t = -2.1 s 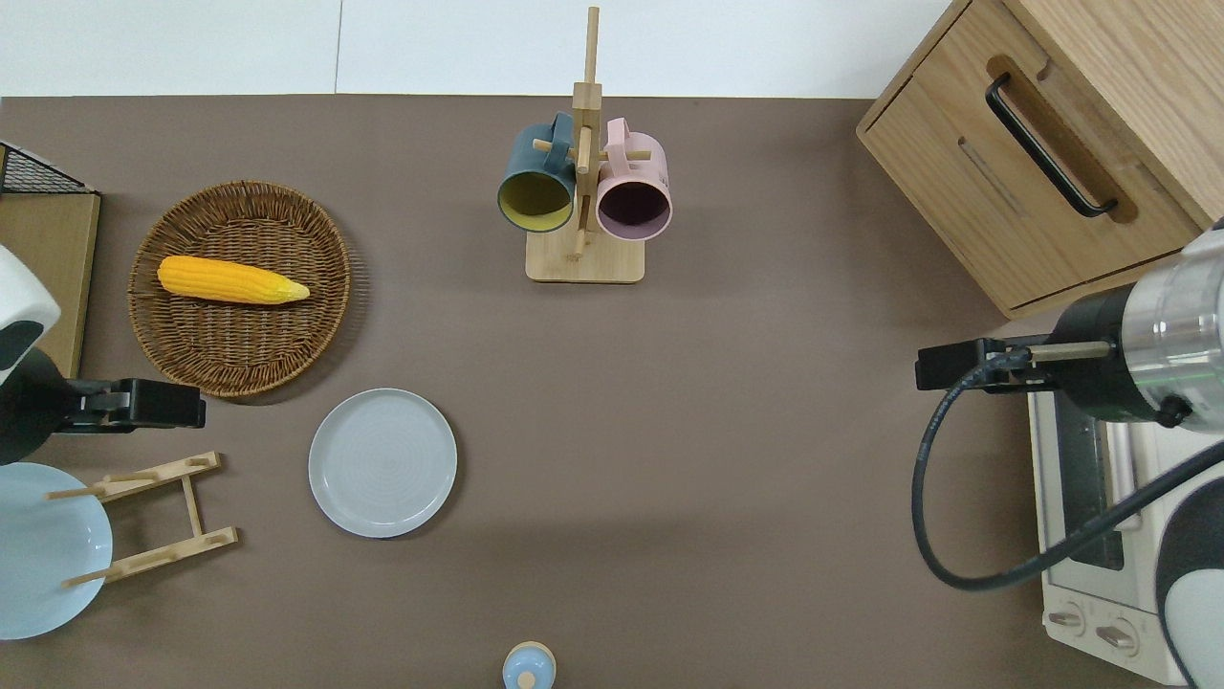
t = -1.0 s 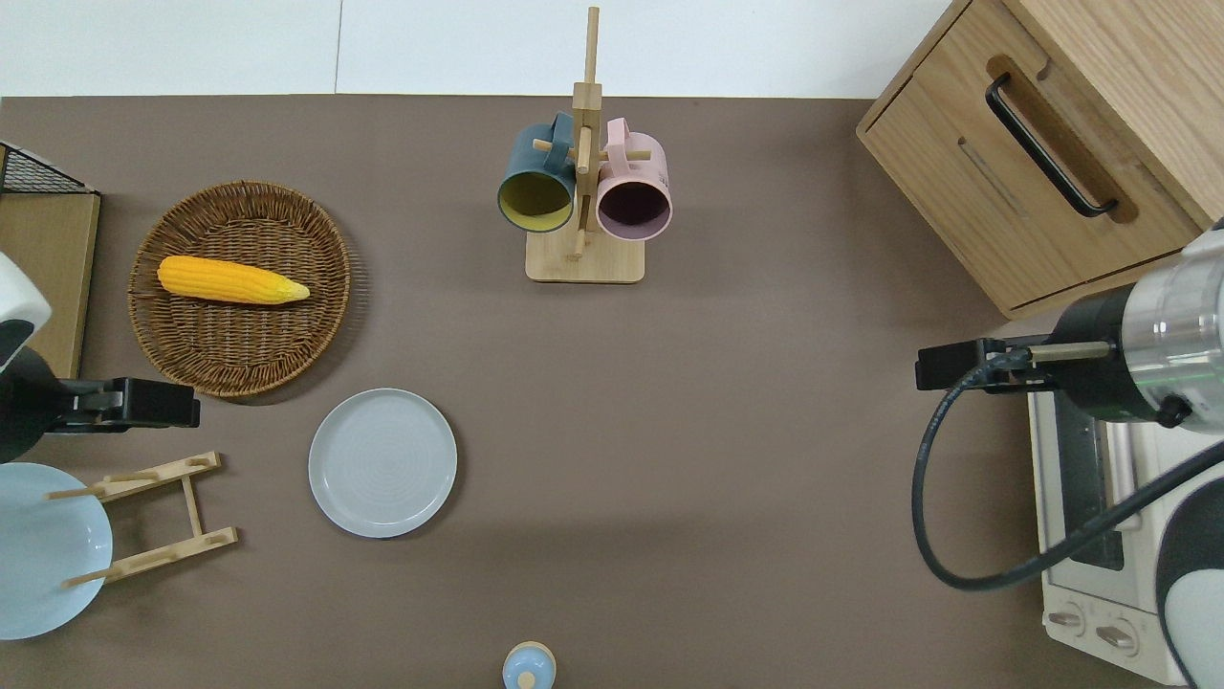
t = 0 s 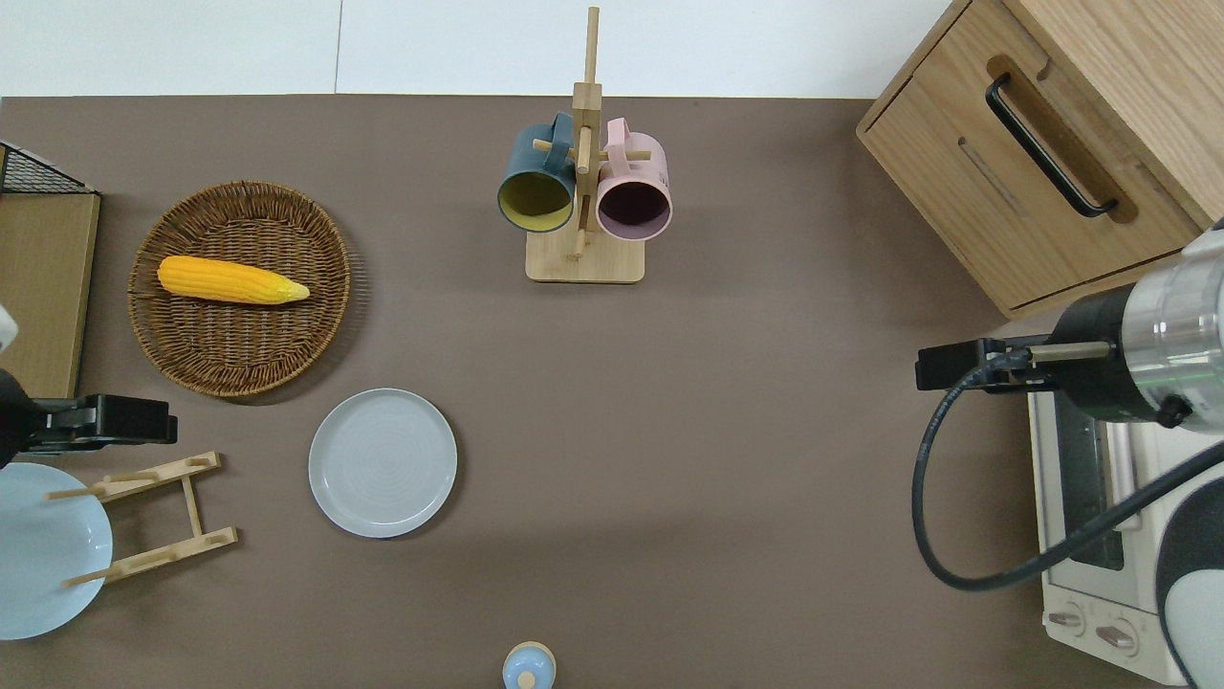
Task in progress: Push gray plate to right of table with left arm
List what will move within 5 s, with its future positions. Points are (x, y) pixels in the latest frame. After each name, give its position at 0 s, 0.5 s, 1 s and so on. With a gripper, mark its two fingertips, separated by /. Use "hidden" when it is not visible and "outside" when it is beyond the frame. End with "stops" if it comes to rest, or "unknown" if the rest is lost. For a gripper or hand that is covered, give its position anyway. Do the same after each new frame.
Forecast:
gray plate: (382, 461) (382, 461) (382, 461) (382, 461) (382, 461) (382, 461) (382, 461) (386, 461) (390, 460) (397, 459) (438, 456)
robot's left gripper: (172, 431)/(63, 443) (176, 429)/(69, 441) (218, 427)/(122, 437) (254, 434)/(167, 444) (290, 448)/(213, 457) (331, 458)/(261, 466) (347, 463)/(281, 471) (334, 468)/(302, 472) (322, 470)/(315, 470) (335, 469)/(332, 470) (373, 470)/(371, 470)

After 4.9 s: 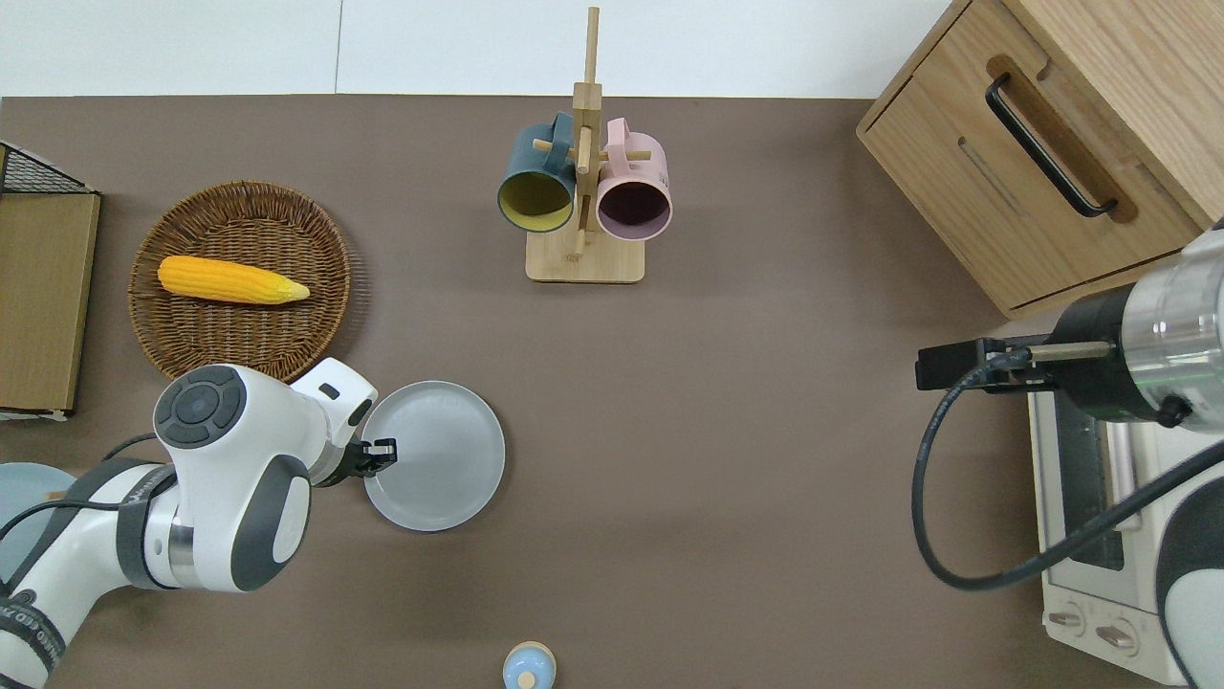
gray plate: (432, 455) (474, 457) (503, 460) (535, 465) (568, 467) (603, 466) (641, 463) (663, 464) (683, 469) (703, 473) (718, 472)
robot's left gripper: (369, 469)/(367, 470) (411, 473)/(409, 473) (440, 478)/(437, 479) (474, 484)/(472, 485) (504, 486)/(501, 487) (541, 488)/(539, 488) (577, 484)/(575, 485) (599, 485)/(597, 486) (619, 489)/(616, 490) (640, 492)/(637, 493) (653, 491)/(650, 491)

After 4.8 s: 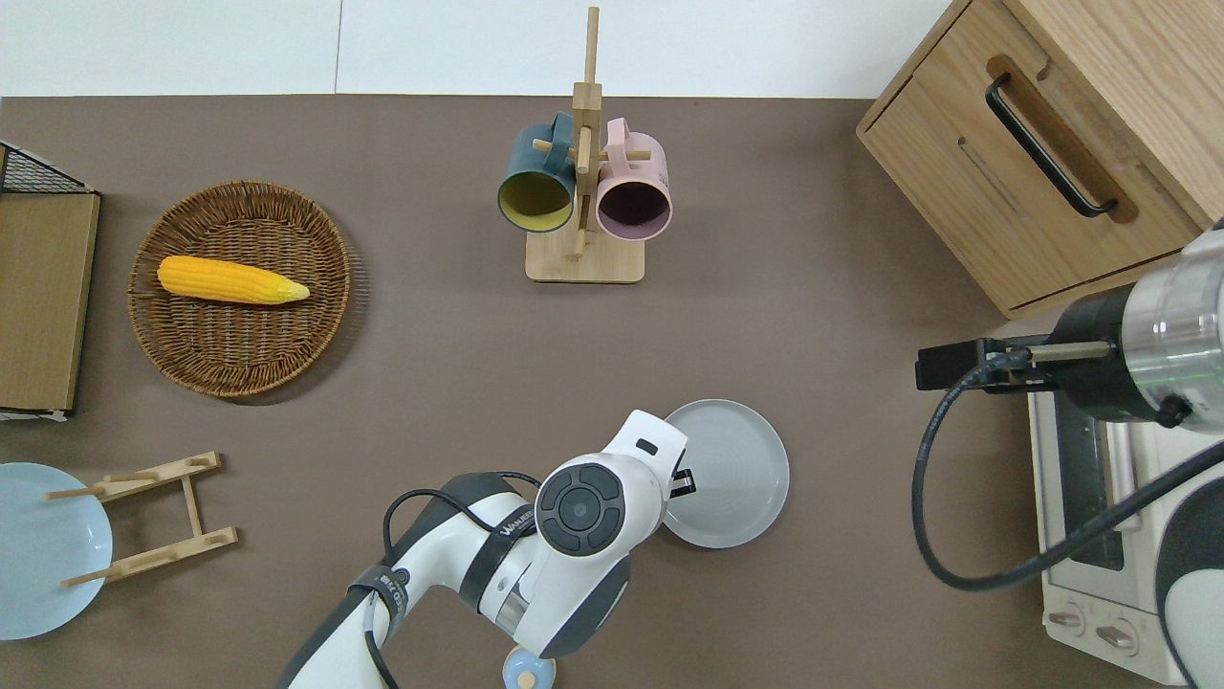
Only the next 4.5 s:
robot's left gripper: (651, 492)/(649, 493) (659, 487)/(644, 491) (673, 484)/(630, 495) (670, 476)/(603, 488) (596, 457)/(524, 460) (483, 435)/(405, 435) (389, 428)/(307, 426) (283, 434)/(190, 433) (234, 450)/(130, 453) (186, 453)/(72, 458)

